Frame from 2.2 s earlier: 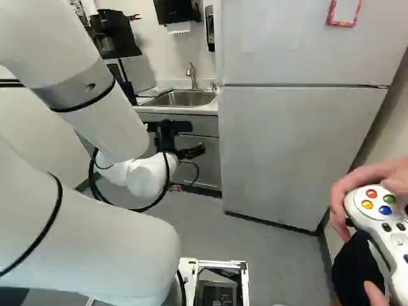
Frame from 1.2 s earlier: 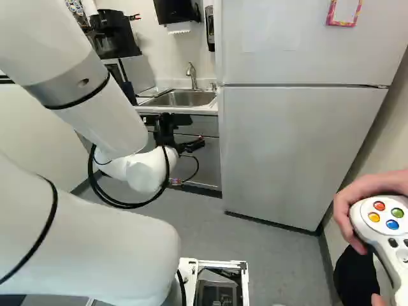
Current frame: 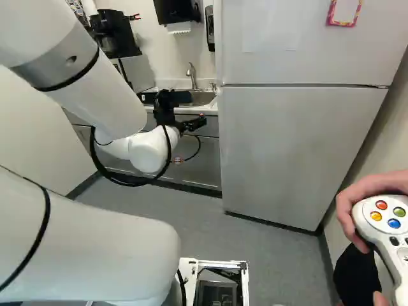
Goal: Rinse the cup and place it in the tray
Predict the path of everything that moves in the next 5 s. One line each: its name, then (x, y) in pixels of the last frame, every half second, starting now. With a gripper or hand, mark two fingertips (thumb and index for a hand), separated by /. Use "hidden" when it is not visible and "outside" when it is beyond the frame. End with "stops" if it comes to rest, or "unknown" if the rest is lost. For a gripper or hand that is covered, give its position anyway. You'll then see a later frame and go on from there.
black robot gripper: (164, 114)/(202, 115) (165, 106)/(203, 106) (165, 97)/(204, 97) (166, 88)/(204, 87) (166, 80)/(204, 79) (166, 75)/(205, 74) (165, 70)/(204, 69) (164, 66)/(203, 65) (163, 62)/(202, 61) (162, 56)/(200, 56) (160, 49)/(199, 48)
human hand on the right: (407, 194)/(367, 252) (406, 193)/(363, 249) (406, 191)/(362, 248) (405, 190)/(361, 246) (405, 190)/(361, 246) (405, 190)/(361, 247) (404, 191)/(360, 248) (402, 190)/(357, 247) stops
human hand on the left: (377, 293)/(400, 304) (373, 289)/(397, 302) (372, 287)/(396, 301) (371, 286)/(395, 300) (370, 285)/(394, 299) (369, 287)/(394, 300) (368, 288)/(392, 301) (365, 287)/(389, 300) (362, 287)/(387, 300) (362, 289)/(387, 301) (363, 291)/(388, 302)

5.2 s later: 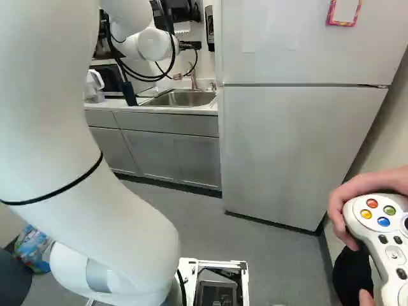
dark blue cup: (129, 94) (129, 94) (129, 94) (129, 94) (130, 95) (139, 96) (141, 98) (138, 101) (136, 104) (133, 107) (130, 112)
metal faucet handle: (192, 66) (192, 66) (192, 66) (194, 66) (196, 66) (208, 66) (213, 67) (213, 68) (215, 69) (218, 69) (221, 70)
human hand on the right: (403, 193)/(356, 249) (405, 193)/(352, 245) (407, 193)/(348, 242) outside outside outside outside outside outside outside outside
human hand on the left: (363, 291)/(388, 303) (375, 291)/(395, 303) (387, 290)/(403, 303) outside outside outside outside outside outside outside outside

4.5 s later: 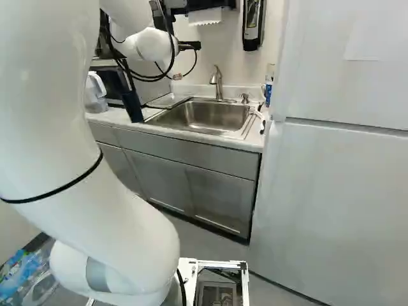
dark blue cup: (133, 107) (130, 112) (125, 115) (125, 115) (125, 115) (125, 115) (125, 115) (125, 115) (125, 115) hidden hidden
black robot gripper: (160, 46)/(198, 45) (160, 46)/(198, 45) (160, 46)/(198, 45) (161, 47)/(199, 46) (165, 51)/(202, 50) (172, 59)/(207, 58) (178, 66)/(212, 65) (185, 71)/(216, 69) (189, 71)/(219, 69) (192, 69)/(221, 68) (194, 66)/(222, 65)

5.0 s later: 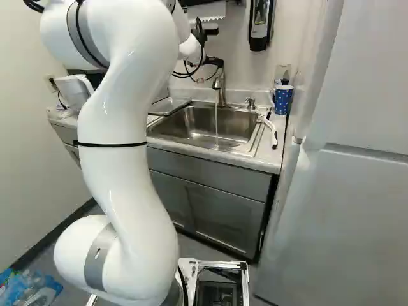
black robot gripper: (194, 66)/(222, 65) (195, 68)/(224, 67) (196, 69)/(226, 68) (198, 70)/(228, 69) (196, 81)/(229, 80) (195, 92)/(230, 91) (194, 101)/(230, 100) (189, 105)/(224, 104) (185, 109)/(218, 107) (176, 111)/(208, 108) (165, 111)/(197, 107)

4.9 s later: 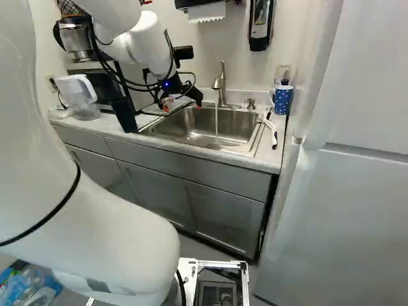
black robot gripper: (167, 111)/(199, 107) (156, 112)/(188, 108) (145, 113)/(177, 108) (134, 115)/(167, 108) (121, 117)/(154, 110) (115, 120)/(148, 112) (113, 120)/(145, 112) (113, 119)/(144, 111) (112, 118)/(143, 110) stops

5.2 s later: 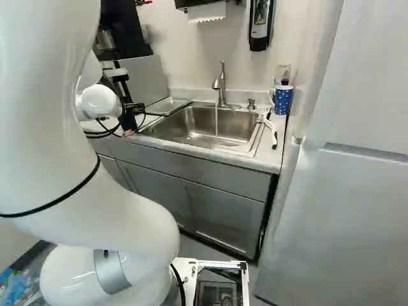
dark blue cup: (125, 115) (125, 115) (125, 115) (125, 115) (125, 115) (126, 115) (129, 112) (136, 107) (145, 102) (155, 97) (166, 97)
black robot gripper: (110, 116)/(142, 108) (111, 116)/(142, 108) (112, 115)/(143, 107) (113, 115)/(143, 107) (115, 115)/(140, 109) (117, 116)/(137, 111) (120, 112)/(139, 107) (127, 106)/(146, 102) (137, 99)/(156, 95) (147, 94)/(167, 90) (158, 93)/(178, 89)

